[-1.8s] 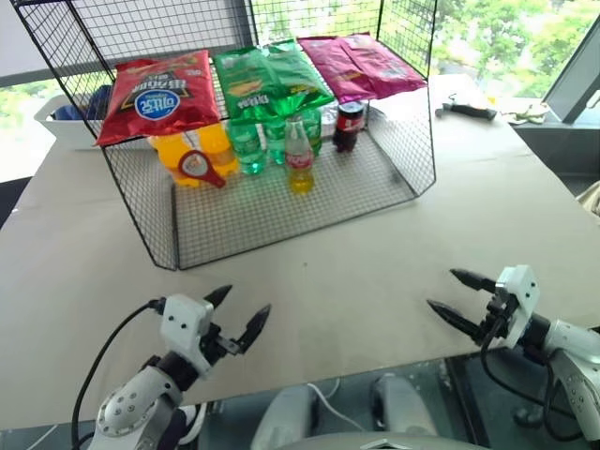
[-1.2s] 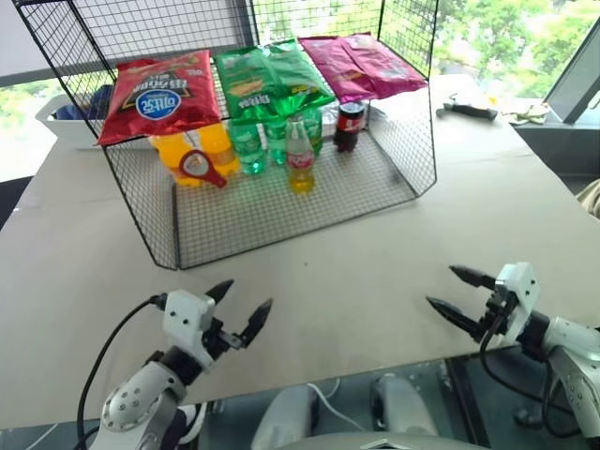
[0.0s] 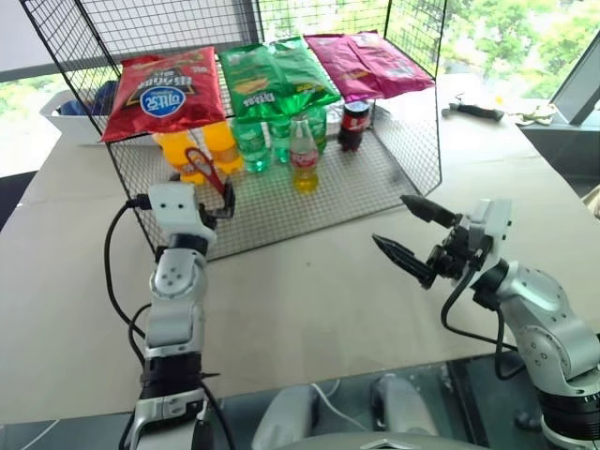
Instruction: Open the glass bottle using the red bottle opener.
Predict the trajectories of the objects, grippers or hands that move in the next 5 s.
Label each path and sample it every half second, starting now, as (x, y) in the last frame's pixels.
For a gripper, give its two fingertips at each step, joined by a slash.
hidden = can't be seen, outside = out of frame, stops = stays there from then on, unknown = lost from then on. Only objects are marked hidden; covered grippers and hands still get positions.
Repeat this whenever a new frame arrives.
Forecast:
red bottle opener: (203, 169) (199, 166) (199, 168) (203, 160) (232, 167) (276, 187) (320, 207) (333, 216) (338, 223) stops
left gripper: (176, 173)/(229, 178) (169, 160)/(216, 164) (185, 152)/(209, 156) (200, 143)/(211, 143) (237, 150)/(245, 149) (289, 170)/(296, 171) (341, 191)/(347, 193) (356, 202)/(363, 204) (361, 210)/(367, 212) stops
right gripper: (399, 197)/(372, 235) (401, 197)/(373, 235) (401, 197)/(373, 234) (402, 197)/(374, 234) (389, 207)/(364, 239) (365, 224)/(347, 248) (340, 241)/(330, 258) (333, 242)/(327, 252) (330, 243)/(323, 255) (331, 258)/(324, 271) (327, 250)/(321, 262)

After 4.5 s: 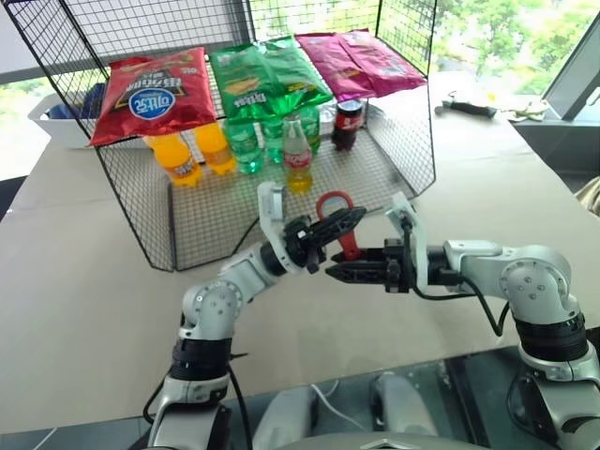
red bottle opener: (337, 221) (339, 222) (336, 224) (337, 226) (347, 230) (394, 202) (410, 183) (405, 173) (411, 167) (421, 161) (429, 149)
glass bottle with yellow liquid: (297, 156) (297, 156) (297, 156) (297, 156) (297, 156) (297, 156) (302, 155) (303, 153) (303, 162) (303, 174) (307, 213)
red metal bottle cap: (292, 115) (292, 115) (292, 115) (292, 115) (292, 115) (292, 115) (298, 115) (299, 113) (296, 121) (294, 132) (303, 174)
left gripper: (361, 207)/(367, 209) (363, 209)/(368, 210) (362, 204)/(368, 210) (362, 203)/(370, 216) (339, 189)/(348, 200) (297, 170)/(325, 178) (278, 147)/(316, 161) (289, 142)/(323, 155) (292, 151)/(326, 163) (292, 163)/(327, 175) (298, 199)/(334, 219)
right gripper: (331, 258)/(324, 271) (327, 250)/(321, 262) (330, 256)/(326, 262) (333, 258)/(329, 262) (342, 261)/(338, 266) (388, 223)/(382, 227) (404, 199)/(397, 203) (405, 184)/(394, 191) (412, 178)/(401, 184) (422, 175)/(411, 179) (429, 164)/(417, 167)

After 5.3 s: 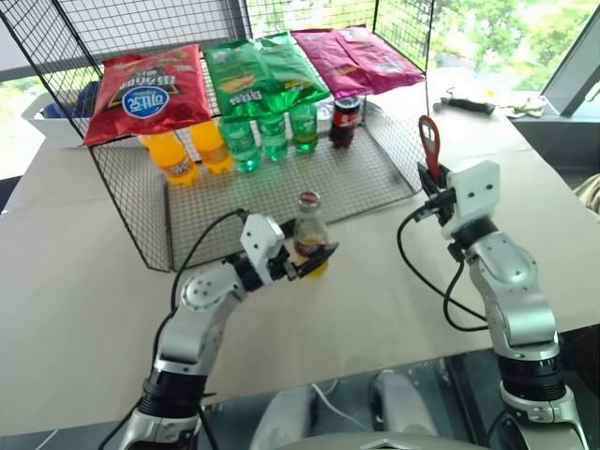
red bottle opener: (430, 144) (426, 145) (421, 149) (419, 150) (388, 168) (352, 187) (316, 207) (315, 210) (317, 209) (318, 204) (319, 193)
red metal bottle cap: (309, 198) (306, 203) (306, 203) (306, 203) (306, 203) (306, 203) (306, 203) (306, 203) (306, 203) (306, 202) (300, 222)
left gripper: (305, 218)/(338, 244) (302, 199)/(340, 233) (312, 191)/(343, 228) (319, 200)/(337, 220) stops
right gripper: (429, 160)/(417, 163) (426, 161)/(412, 164) (422, 164)/(409, 167) (421, 165)/(408, 167) (393, 172)/(383, 176) (361, 181)/(355, 186) (330, 190)/(327, 197) (328, 193)/(324, 199) (330, 186)/(326, 193) (332, 173)/(328, 182) (334, 162)/(330, 170)

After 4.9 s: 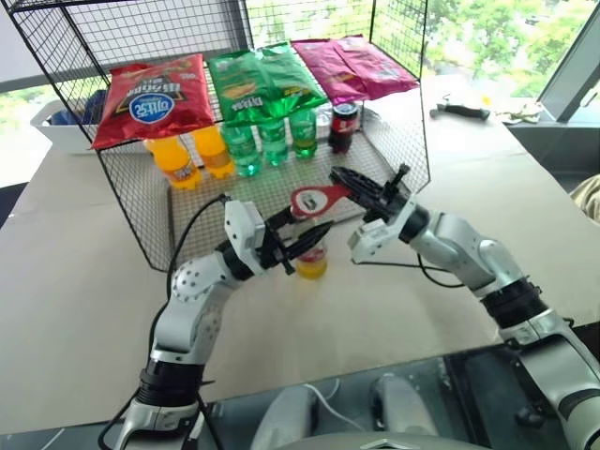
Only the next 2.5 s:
red bottle opener: (319, 199) (322, 171) (359, 187) (356, 204) (354, 221) (352, 234)
red metal bottle cap: (307, 201) (268, 307) (244, 293) stops
left gripper: (316, 201)/(334, 221) (319, 201)/(334, 222) (319, 200)/(334, 223) (288, 221)/(310, 246) (256, 243)/(286, 269) (226, 268)/(262, 295)
right gripper: (333, 168)/(329, 175) (337, 138)/(334, 148) (363, 185)/(355, 192) (388, 208)/(373, 223) (414, 232)/(391, 254) (439, 253)/(411, 282)

